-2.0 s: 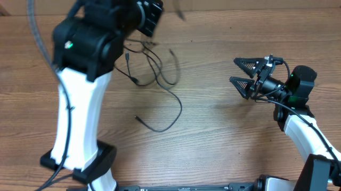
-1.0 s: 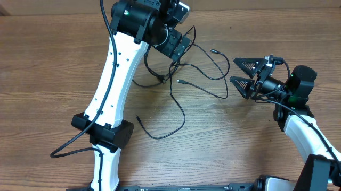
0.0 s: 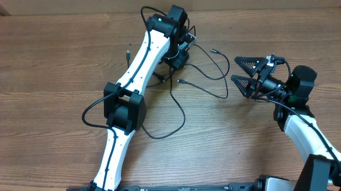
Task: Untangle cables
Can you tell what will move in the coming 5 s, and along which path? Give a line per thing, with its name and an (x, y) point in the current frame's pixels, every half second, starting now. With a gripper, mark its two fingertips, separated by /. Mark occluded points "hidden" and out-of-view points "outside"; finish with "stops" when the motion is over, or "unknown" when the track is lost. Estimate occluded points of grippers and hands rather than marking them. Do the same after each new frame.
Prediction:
black cable with silver plug: (206, 68) (204, 63) (190, 49) (171, 37) (170, 47) (178, 51) (186, 52) (191, 53) (196, 54) (193, 57) (189, 59)
thin black USB cable: (158, 97) (158, 96) (160, 94) (162, 95) (164, 108) (168, 113) (176, 111) (186, 108) (196, 104) stops
black USB cable: (163, 66) (163, 65) (163, 74) (162, 93) (160, 105) (162, 110) (175, 110) (193, 108) (211, 107) stops
robot's left gripper: (174, 62)/(182, 67) (178, 65)/(178, 65) (175, 24)/(175, 24) (153, 7)/(153, 7) outside (168, 1)/(169, 1) (197, 16)/(197, 16) (219, 33)/(219, 33) (162, 14)/(162, 14) (143, 6)/(143, 6) (145, 8)/(145, 8)
robot's right gripper: (235, 61)/(232, 76) (235, 61)/(232, 76) (235, 61)/(232, 76) (235, 61)/(232, 76) (235, 61)/(232, 76) (215, 65)/(215, 75) (193, 73)/(199, 79) (209, 73)/(222, 87) (237, 74)/(249, 92) (232, 69)/(243, 85) (219, 60)/(231, 50)

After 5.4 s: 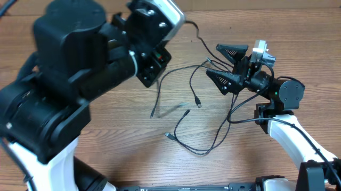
black cable with silver plug: (186, 61) (194, 81) (208, 89) (228, 81) (245, 73) (261, 66) (264, 60) (266, 51) (280, 47) (299, 50) (291, 45)
robot's left gripper: (175, 32)/(175, 32) (209, 56)/(209, 56) (212, 60)/(213, 62) (194, 42)/(217, 75) (189, 41)/(213, 73) (187, 43)/(210, 75) stops
robot's right gripper: (209, 68)/(218, 46) (211, 64)/(220, 45) (216, 53)/(216, 53) (217, 46)/(217, 46) (223, 4)/(223, 4) outside outside outside outside outside outside

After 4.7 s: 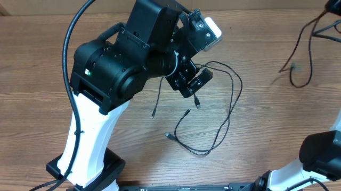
black cable with silver plug: (305, 51) (282, 41) (297, 52) (305, 60) (311, 65) (314, 74) stops
robot's right gripper: outside outside outside (335, 3)/(335, 3) outside outside outside (301, 48)/(316, 62) (245, 55)/(261, 59) (235, 65)/(245, 66) (221, 75)/(233, 74)

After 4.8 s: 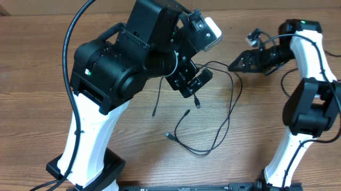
thin black USB cable: (196, 105) (196, 105) (196, 105) (200, 97) (212, 77) (236, 40) (234, 38) (256, 27) (265, 25) (278, 28) (291, 33)
black USB cable: (211, 107) (211, 107) (211, 107) (211, 103) (209, 91) (216, 79) stops
robot's right gripper: (230, 69)/(241, 70) (220, 79)/(236, 78) (220, 86)/(234, 85) (220, 89)/(220, 89) (227, 38)/(227, 38) (236, 5)/(236, 5) outside outside outside outside outside

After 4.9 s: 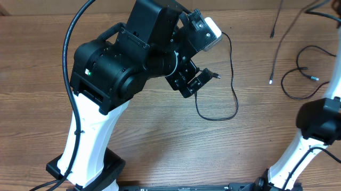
thin black USB cable: (285, 29) (315, 49) (312, 38) stops
black USB cable: (216, 79) (216, 79) (216, 79) (216, 79) (216, 79) (216, 79) (216, 79) (215, 79) (215, 77) (234, 50) (242, 58)
robot's right gripper: outside outside outside (309, 12)/(327, 24) (242, 24)/(262, 22) (220, 45)/(238, 39) (219, 44)/(235, 39) (221, 47)/(223, 47) (229, 40)/(229, 40) (249, 18)/(249, 18) (259, 22)/(259, 22)

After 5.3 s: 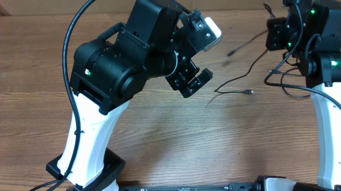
black USB cable: (247, 63) (271, 72) (296, 85) (316, 103) (314, 116) stops
robot's left gripper: (187, 43)/(210, 75) (187, 43)/(210, 75) (187, 43)/(210, 75) (187, 43)/(210, 75) (187, 43)/(210, 75) (187, 43)/(210, 75) (187, 43)/(210, 75) (187, 43)/(210, 75) (187, 43)/(210, 75) (182, 48)/(205, 79) (196, 18)/(222, 50)
robot's right gripper: (270, 24)/(270, 24) (302, 36)/(302, 36) outside outside outside outside (274, 36)/(296, 44) (244, 38)/(265, 41) stops

